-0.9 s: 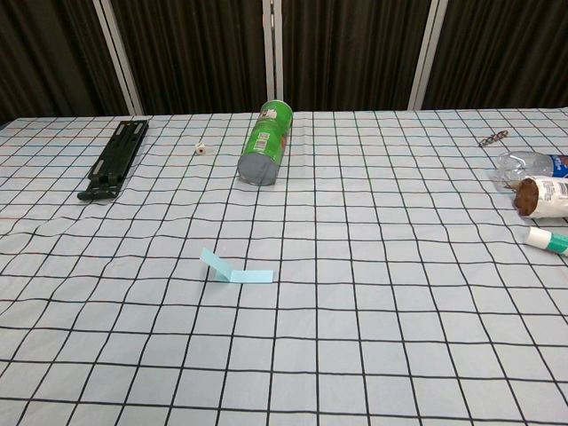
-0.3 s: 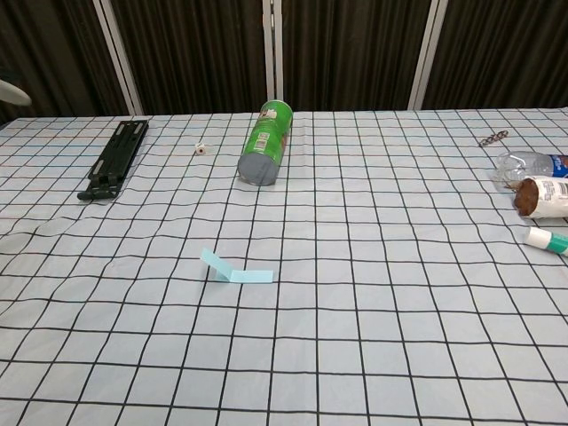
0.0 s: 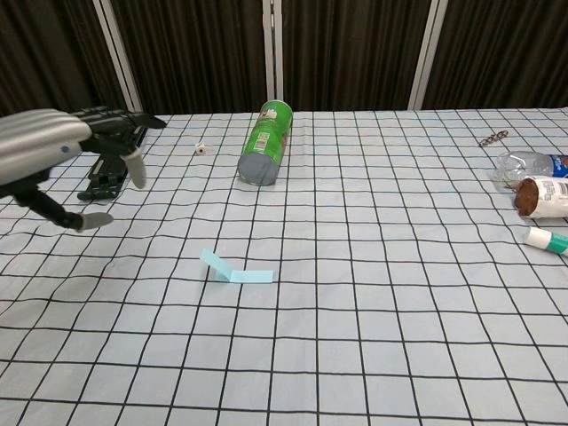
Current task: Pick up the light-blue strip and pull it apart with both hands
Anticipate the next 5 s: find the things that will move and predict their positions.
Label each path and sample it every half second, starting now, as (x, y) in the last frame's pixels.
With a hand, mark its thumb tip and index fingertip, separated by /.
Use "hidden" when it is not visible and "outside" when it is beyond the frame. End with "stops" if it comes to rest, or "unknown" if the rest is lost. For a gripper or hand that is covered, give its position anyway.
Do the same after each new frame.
light-blue paper strip: (217, 264) (217, 264) (217, 264) (219, 264) (222, 254) (236, 194) (274, 111) (313, 106) (332, 100) (355, 90) (354, 88)
light-blue paper strip: (244, 276) (244, 276) (244, 276) (244, 276) (243, 270) (255, 218) (291, 144) (326, 142) (339, 138) (370, 123) (365, 123)
left robot hand: (113, 218)/(141, 188) (180, 253)/(208, 236) (200, 262)/(217, 252) (211, 257)/(219, 256) (216, 244)/(220, 244) (230, 182)/(231, 183) (267, 99)/(268, 99) (307, 95)/(308, 94) (326, 91)/(327, 89) (347, 78)/(349, 75) (347, 76)/(349, 74)
right robot hand: outside outside outside outside outside outside (523, 155)/(485, 92) (436, 159)/(420, 106) (383, 166)/(377, 125) (356, 162)/(351, 132) (352, 154)/(350, 135)

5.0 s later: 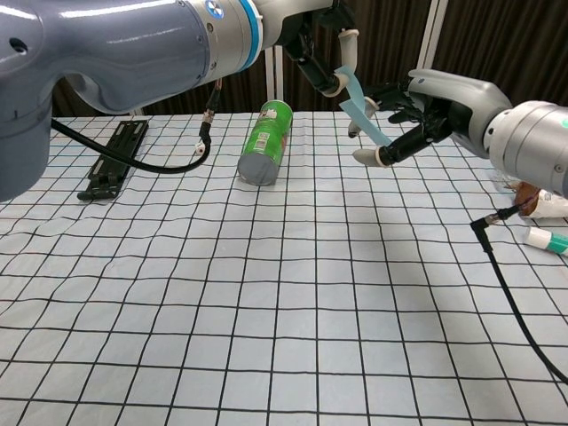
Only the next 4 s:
light-blue paper strip: (354, 88) (355, 90) (356, 90) (357, 93) (356, 96) (304, 88) (236, 150) (191, 254) (191, 254)
light-blue paper strip: (365, 123) (367, 122) (363, 122) (366, 125) (374, 137) (394, 167) (408, 205) (411, 230) (411, 230)
left robot hand: (347, 76)/(349, 74) (347, 78)/(349, 75) (349, 79)/(350, 76) (351, 83)/(353, 81) (347, 80)/(349, 77) (293, 72)/(296, 69) (210, 94)/(222, 49) (145, 133)/(171, 26) outside
right robot hand: (352, 154)/(350, 135) (361, 147)/(359, 130) (363, 141)/(362, 133) (365, 139)/(367, 132) (373, 152)/(376, 144) (391, 179)/(393, 172) (427, 206)/(417, 160) (462, 218)/(435, 116) outside

